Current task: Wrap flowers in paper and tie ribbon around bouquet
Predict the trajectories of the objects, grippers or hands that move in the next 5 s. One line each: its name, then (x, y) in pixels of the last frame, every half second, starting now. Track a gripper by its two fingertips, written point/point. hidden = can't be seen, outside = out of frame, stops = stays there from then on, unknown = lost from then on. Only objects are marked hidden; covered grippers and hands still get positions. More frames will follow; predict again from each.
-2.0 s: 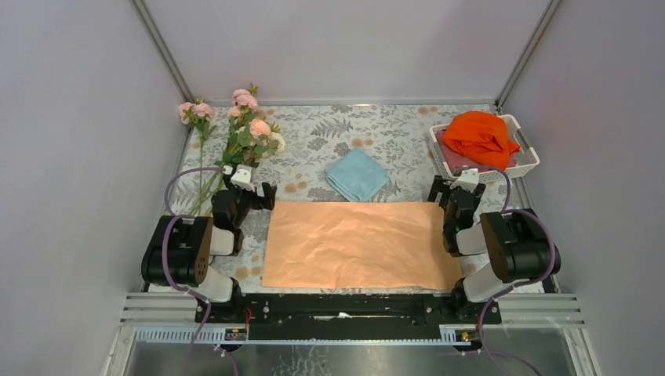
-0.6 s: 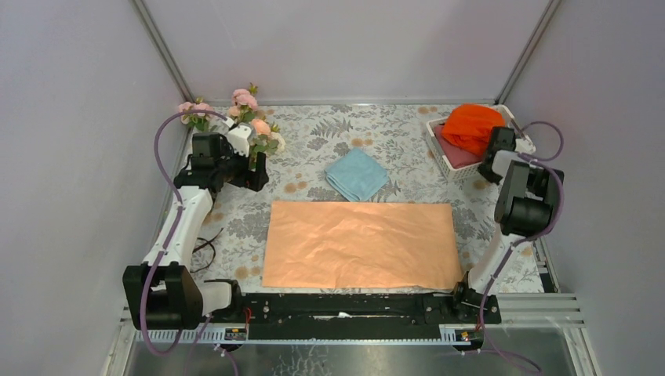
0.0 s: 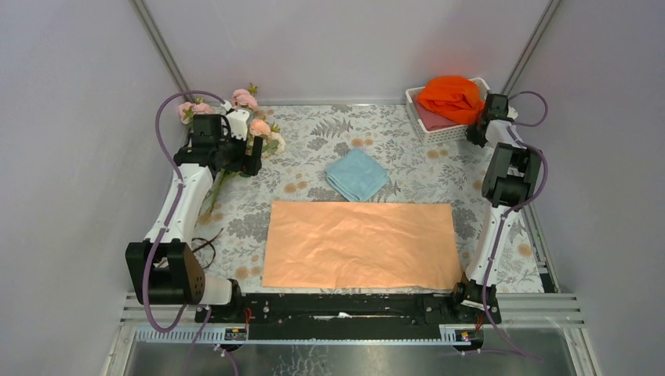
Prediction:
folded blue towel: (356, 175) (356, 175) (356, 175) (395, 184) (434, 193) (474, 202) (476, 206) (497, 192) (504, 189) (510, 187) (510, 187)
robot's left gripper: (234, 157)/(260, 164) (232, 158)/(258, 166) (231, 161)/(257, 170) (231, 167)/(257, 177) (231, 167)/(257, 177) (231, 167)/(257, 177) (233, 165)/(259, 176) (233, 164)/(258, 176) (233, 165)/(258, 177) (248, 191)/(269, 206) (264, 204)/(284, 215)
robot's right gripper: (468, 139)/(468, 139) (455, 136)/(455, 136) (361, 134)/(361, 134) (325, 173)/(325, 173) (425, 170)/(425, 170) (459, 164)/(459, 164) (445, 211)/(445, 211) (479, 197)/(479, 197) (467, 173)/(467, 173) (396, 194)/(425, 195) (401, 213)/(429, 216)

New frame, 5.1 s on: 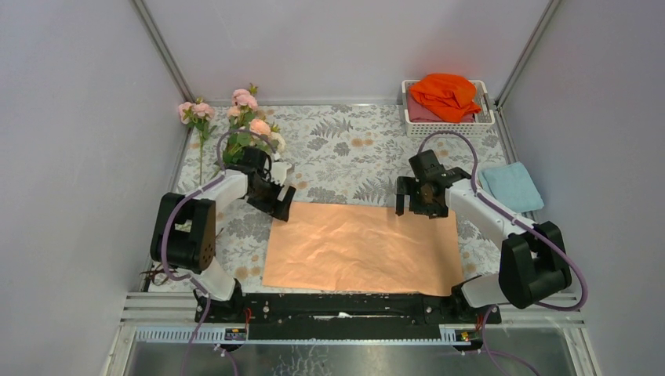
orange and tan wrapping paper: (363, 247) (376, 252) (337, 180) (358, 149) (367, 187) (365, 194) (365, 199) (372, 214) (382, 228) (385, 219) (383, 196)
robot's left gripper: (269, 209)/(288, 218) (290, 212)/(291, 213) (269, 107)/(269, 107) (274, 103)/(274, 103) (292, 162)/(292, 162) (296, 171)/(296, 171) (293, 168)/(300, 179) (268, 192)/(290, 201) (302, 218)/(320, 229) (312, 222)/(329, 233) (274, 143)/(293, 157)
robot's right gripper: (400, 214)/(428, 216) (399, 214)/(427, 216) (397, 199)/(425, 201) (405, 175)/(436, 177) (377, 184)/(393, 157) (324, 174)/(319, 143) (320, 188)/(320, 188) (339, 248)/(339, 248) (344, 241)/(344, 241) (346, 222)/(346, 222) (353, 167)/(353, 167)

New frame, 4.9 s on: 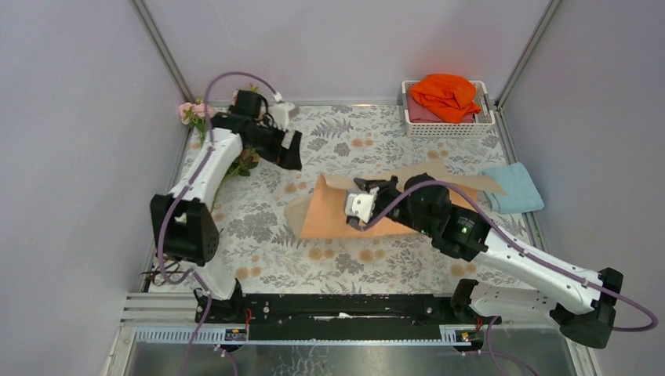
orange and tan wrapping paper: (387, 201) (359, 168) (346, 155) (343, 153) (339, 151) (326, 121) (311, 85) (322, 135) (336, 198) (344, 199) (351, 200)
robot's left gripper: (281, 156)/(300, 166) (258, 131)/(266, 164) (233, 125)/(241, 159) (263, 144)/(269, 176) (265, 150)/(265, 150) (243, 80)/(243, 80) (212, 9)/(212, 9) (245, 130)/(245, 130) (250, 190)/(250, 190) (247, 234)/(247, 234) (255, 210)/(255, 210)
robot's right gripper: (353, 179)/(353, 179) (343, 123)/(343, 123) (354, 109)/(354, 109) (343, 118)/(343, 118) (347, 122)/(347, 122) (341, 59)/(341, 59) (338, 1)/(338, 1) (331, 179)/(331, 179) (333, 273)/(325, 249) (354, 254)/(361, 217) (376, 200)/(400, 192)

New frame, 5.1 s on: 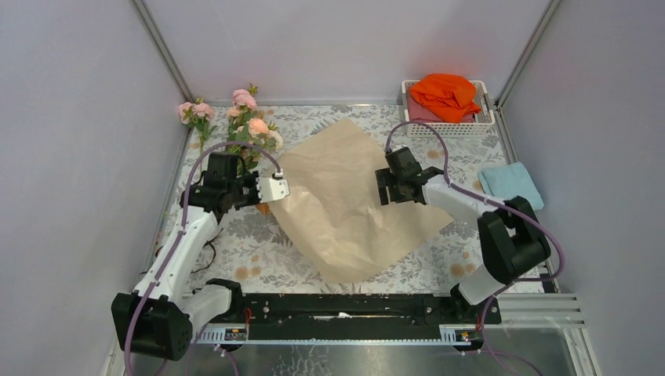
orange and tan wrapping paper: (353, 200) (354, 202) (344, 209) (337, 211) stops
pink flower stem: (198, 154) (198, 154) (198, 154) (198, 154) (198, 154) (199, 153) (191, 122) (221, 82) (312, 109) (337, 133) (357, 162)
robot's left gripper: (257, 190)/(257, 190) (263, 184)/(262, 207) (235, 181)/(253, 199) (231, 194)/(249, 198) (187, 154)/(199, 155) (189, 160)/(202, 159) (186, 140)/(186, 140) (219, 92)/(219, 92) (301, 141)/(301, 141) (267, 138)/(292, 150) (185, 179)/(209, 182)
robot's right gripper: (385, 199)/(407, 195) (391, 197)/(412, 196) (397, 189)/(417, 187) (359, 202)/(371, 197) (384, 197)/(396, 194) (384, 193)/(396, 189) (383, 183)/(396, 179) (325, 152)/(341, 140) (294, 122)/(308, 115) (324, 121)/(324, 121) (346, 169)/(356, 170)

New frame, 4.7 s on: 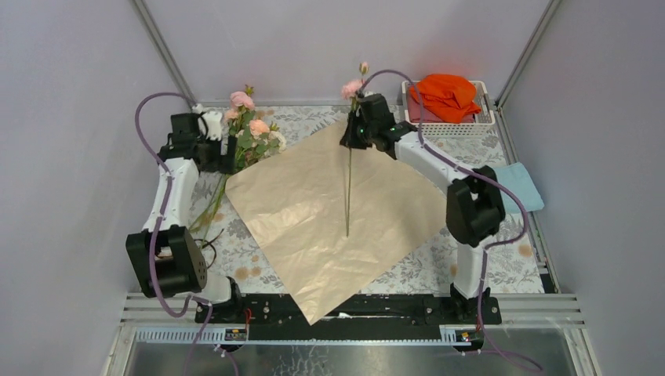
pink flower stem: (352, 149) (361, 173) (369, 184) stops
peach-pink flower stem: (232, 154) (232, 154) (232, 154) (232, 154) (232, 154) (232, 154) (232, 154) (220, 152) (187, 147) (225, 130) (266, 117)
robot's left gripper: (203, 162)/(232, 166) (198, 179)/(208, 180) (219, 168)/(223, 168) (196, 167)/(203, 167) (206, 181)/(216, 181) (211, 177)/(221, 179) (221, 177)/(225, 178) (215, 180)/(215, 180) (180, 157)/(180, 157) (206, 127)/(206, 127) (260, 143)/(260, 143)
robot's right gripper: (341, 143)/(341, 143) (351, 162)/(364, 163) (363, 154)/(377, 154) (365, 158)/(380, 157) (366, 159)/(380, 158) (367, 161)/(381, 159) (367, 163)/(381, 161) (367, 163)/(381, 162) (366, 164)/(380, 162) (324, 161)/(337, 158) (257, 134)/(272, 137)

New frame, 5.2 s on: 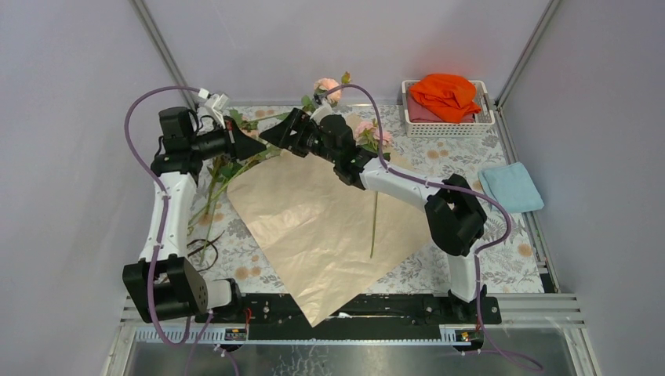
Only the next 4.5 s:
pink flower stem: (373, 186) (373, 186) (373, 186) (373, 186) (373, 186) (369, 182) (364, 178) (359, 179) stops
peach-pink flower stem: (285, 111) (316, 112) (341, 112) (379, 143) (355, 174) (346, 177) (337, 179) stops
pink flower stem: (222, 172) (245, 158) (271, 145) (271, 144) (271, 144) (260, 125) (248, 105) (266, 96) (299, 103) (328, 113)
white flower stem: (240, 177) (240, 177) (240, 177) (240, 177) (240, 177) (245, 173) (250, 169) stops
robot's left gripper: (266, 145)/(266, 145) (264, 147)/(281, 154) (226, 154)/(249, 145) (258, 153)/(281, 142) (281, 161)/(302, 151) (297, 166)/(301, 164) (279, 154)/(279, 154) (273, 137)/(273, 137) (301, 157)/(301, 157) (297, 163)/(314, 173)
robot's right gripper: (261, 135)/(276, 141) (286, 135)/(286, 135) (330, 142)/(330, 142) (376, 165)/(376, 165) (347, 175)/(361, 175) (361, 179)/(386, 177) (375, 180)/(375, 180) (349, 168)/(362, 168) (317, 132)/(333, 130) (293, 129)/(293, 129)

